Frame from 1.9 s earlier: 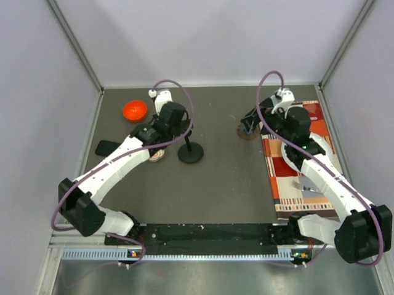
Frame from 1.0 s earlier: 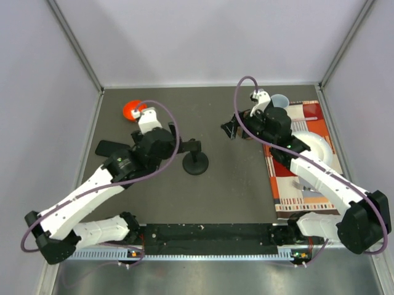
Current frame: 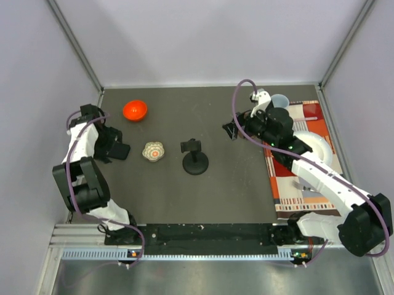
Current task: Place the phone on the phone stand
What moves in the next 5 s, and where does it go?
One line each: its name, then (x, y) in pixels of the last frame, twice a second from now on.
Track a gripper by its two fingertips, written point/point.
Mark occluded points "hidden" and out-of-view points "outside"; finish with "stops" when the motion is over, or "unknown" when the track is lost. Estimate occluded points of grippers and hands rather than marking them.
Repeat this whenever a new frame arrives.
black phone: (113, 150) (113, 150) (113, 150) (113, 150) (113, 151) (113, 153) (112, 153) (117, 149) (124, 142) (131, 135) (170, 117)
robot's left gripper: (110, 161)/(120, 143) (114, 157)/(122, 140) (110, 158)/(116, 141) (107, 158)/(113, 142) (108, 159)/(113, 143) (112, 163)/(116, 147) (112, 162)/(115, 149) (113, 163)/(116, 149) (116, 173)/(122, 158) (121, 144)/(134, 130) (162, 122)/(179, 125)

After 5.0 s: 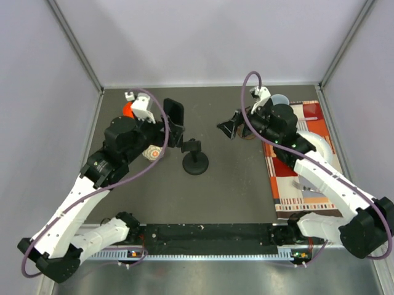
black phone: (174, 116) (188, 127) (184, 126) (183, 129) (182, 131) (182, 131) (204, 130) (242, 127) (246, 130) (238, 135) (229, 143)
robot's left gripper: (165, 123)/(182, 127) (176, 131)/(194, 141) (170, 131)/(189, 141) (168, 134)/(187, 145) (167, 136)/(186, 147) (168, 137)/(186, 148) (160, 134)/(184, 146) (170, 143)/(188, 147) (174, 149)/(185, 150) (176, 147)/(184, 148) (181, 145)/(181, 145)
robot's right gripper: (217, 125)/(232, 116) (198, 135)/(209, 124) (191, 132)/(203, 123) (182, 132)/(189, 127) (179, 134)/(183, 130) (179, 134)/(180, 133) (196, 133)/(197, 132) (255, 120)/(256, 119) (251, 126)/(252, 125) (242, 129)/(244, 128) (232, 138)/(233, 137)

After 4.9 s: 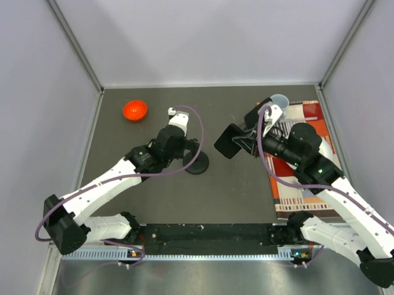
black phone: (230, 141) (215, 161) (194, 175) (192, 170) (194, 168) (195, 164) (195, 159) (195, 155) (194, 152) (192, 154) (193, 151)
black phone stand with round base: (195, 157) (206, 168) (209, 171) (210, 173) (210, 173) (209, 172) (206, 166) (204, 164) (202, 163) (197, 165) (198, 161)
robot's left gripper: (181, 145)/(181, 145) (194, 152)/(194, 152) (198, 154)/(198, 154) (199, 156)/(199, 156) (199, 156)/(199, 156) (199, 157)/(199, 157) (192, 152)/(192, 152) (185, 148)/(185, 148) (183, 146)/(183, 146) (177, 153)/(177, 153) (167, 153)/(176, 155)
robot's right gripper: (233, 136)/(235, 135) (218, 156)/(219, 154) (198, 170)/(198, 168) (197, 165)/(197, 163) (199, 162)/(198, 161) (200, 159)/(199, 158) (201, 155)/(201, 153) (204, 149)/(205, 148) (203, 145)/(205, 144) (197, 148)/(199, 147) (198, 144)/(200, 143)

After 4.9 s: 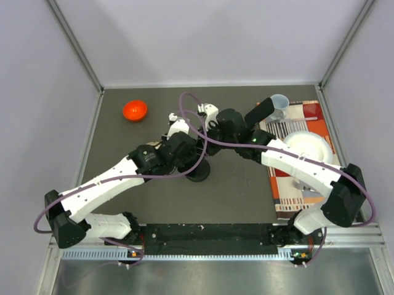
black phone: (191, 154) (204, 137) (206, 136) (228, 138) (250, 140) (249, 138) (248, 134) stops
black phone stand with round base: (196, 164) (210, 148) (212, 147) (235, 151) (257, 155) (254, 153) (251, 148) stops
robot's left gripper: (172, 153)/(178, 154) (149, 152)/(167, 155) (167, 146)/(182, 147) (172, 148)/(186, 149) (170, 142)/(188, 145) (168, 148)/(187, 152) (168, 147)/(186, 151) (168, 147)/(187, 151) (169, 147)/(187, 151) (170, 147)/(188, 151) (166, 142)/(183, 149)
robot's right gripper: (196, 149)/(198, 147) (209, 132)/(211, 131) (213, 133)/(214, 132) (219, 133)/(221, 133) (255, 134)/(257, 134) (255, 132)/(256, 132) (254, 127)/(256, 128) (254, 127)/(255, 127) (250, 123)/(261, 125) (259, 133)/(277, 133) (271, 163)/(289, 163)

